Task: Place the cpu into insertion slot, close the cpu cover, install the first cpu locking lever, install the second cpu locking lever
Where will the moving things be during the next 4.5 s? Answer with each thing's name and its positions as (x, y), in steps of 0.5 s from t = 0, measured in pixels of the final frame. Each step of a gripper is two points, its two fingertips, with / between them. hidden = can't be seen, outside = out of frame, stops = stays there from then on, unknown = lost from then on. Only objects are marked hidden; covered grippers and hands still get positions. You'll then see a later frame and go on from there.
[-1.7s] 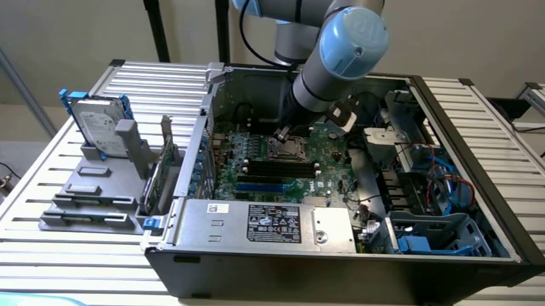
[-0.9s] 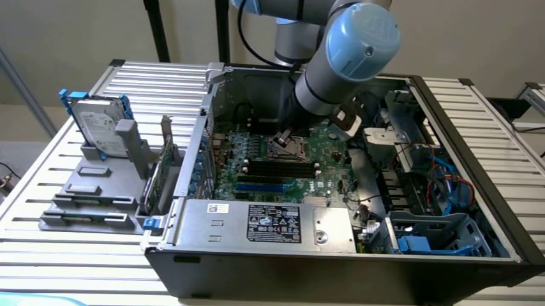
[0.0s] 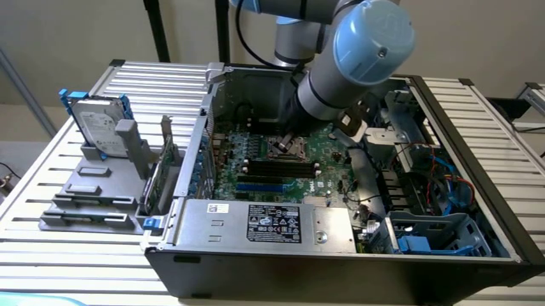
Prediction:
gripper: (284, 140)/(284, 140) (283, 143)/(283, 142) (281, 145)/(281, 145) (277, 146)/(278, 146) (273, 146)/(274, 146) (270, 147)/(270, 147) (270, 148)/(270, 148) (268, 149)/(268, 149) stops

